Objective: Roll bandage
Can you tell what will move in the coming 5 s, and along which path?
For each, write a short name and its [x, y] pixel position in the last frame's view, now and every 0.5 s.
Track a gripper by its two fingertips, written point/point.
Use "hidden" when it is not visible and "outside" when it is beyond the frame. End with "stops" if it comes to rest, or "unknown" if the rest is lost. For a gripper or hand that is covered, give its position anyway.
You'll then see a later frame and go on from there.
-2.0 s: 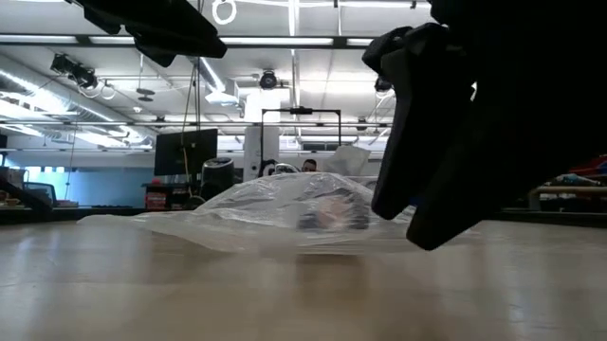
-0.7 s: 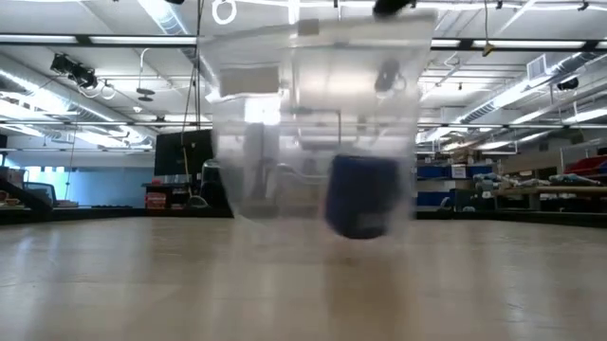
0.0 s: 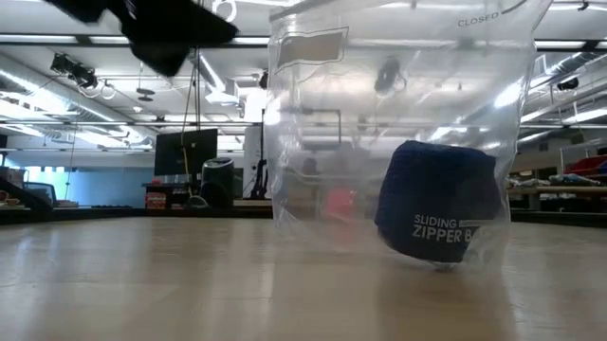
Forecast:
clear zipper bag: [396, 123] [396, 123] [396, 123] [391, 124] [384, 126] [376, 128] [388, 133] [423, 142] [415, 135] stops
dark blue bandage roll: [438, 201] [438, 201] [438, 201] [436, 200] [432, 199] [427, 197] [441, 201] [481, 201] [477, 201] stops
robot's left gripper: [230, 26]/outside [272, 26]/outside [303, 30]/outside outside outside outside outside outside outside [389, 36]/[391, 7] outside
robot's right gripper: outside outside outside outside outside/[377, 2] [382, 0]/[380, 15] [407, 22]/[406, 26] [440, 35]/[439, 38] [427, 21]/[425, 24] [427, 18]/[425, 21] [428, 12]/[426, 16]

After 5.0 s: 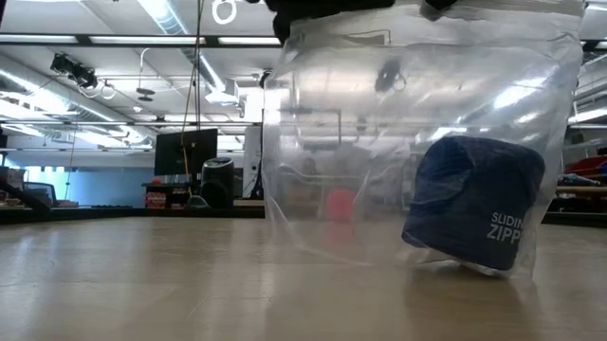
clear zipper bag: [415, 133] [415, 133] [418, 132] [417, 134] [411, 135] [399, 122] [385, 101] [364, 72] [323, 31] [316, 56] [306, 101]
dark blue bandage roll: [474, 202] [474, 202] [479, 201] [480, 201] [474, 201] [460, 188] [442, 164] [410, 127] [337, 60] [322, 79] [310, 122]
robot's left gripper: outside outside [375, 32]/[375, 8] [367, 29]/[367, 28] [361, 31]/[361, 31] [355, 29]/[355, 29] [347, 32]/[347, 31] outside outside [293, 14]/[293, 14] [296, 77]/[297, 77]
robot's right gripper: [428, 12]/[426, 16] [430, 11]/[427, 15] [431, 9]/[428, 13] [439, 11]/[436, 16] [482, 17]/[478, 22] [527, 31]/[521, 37] [570, 33]/[555, 44] outside outside/[533, 0] outside/[501, 8] outside

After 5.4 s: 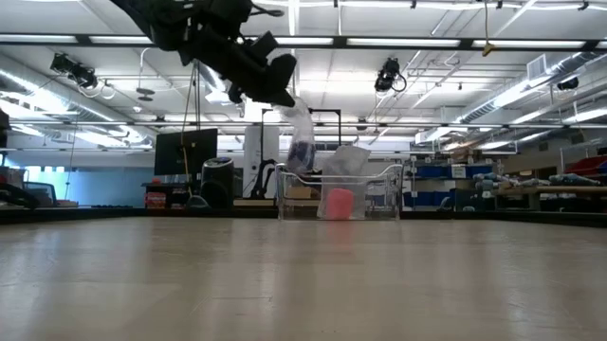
clear zipper bag: [298, 137] [304, 158] [305, 167] [310, 181] stops
dark blue bandage roll: [301, 157] [307, 174] [311, 186] [311, 202] stops
robot's left gripper: [293, 103]/[293, 103] [291, 127]/[291, 127] [295, 136]/[295, 136] [300, 126]/[306, 125] [290, 75]/[290, 74] [237, 74]/[237, 73] [195, 59]/[195, 59] [181, 58]/[181, 58] [172, 66]/[172, 66] [167, 91]/[167, 91] [170, 108]/[170, 108]
robot's right gripper: outside/[475, 2] outside/[449, 8] outside/[444, 12] [422, 47]/[419, 48] [356, 94]/[356, 94] [393, 75]/[393, 75] [442, 64]/[442, 64] [465, 63]/[465, 63] [468, 62]/[468, 62] [467, 96]/[467, 96] [463, 114]/[463, 115]

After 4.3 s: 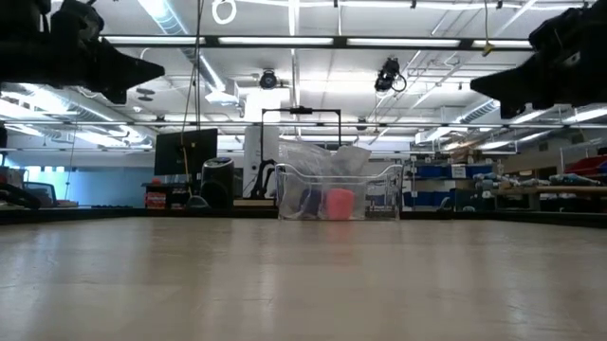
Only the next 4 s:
robot's left gripper: [164, 71]/[164, 71] [170, 107]/[170, 106] [170, 109]/[170, 108] [170, 82]/[170, 82] stops
robot's right gripper: [472, 81]/[472, 81] [465, 101]/[465, 101] [462, 132]/[462, 132] stops

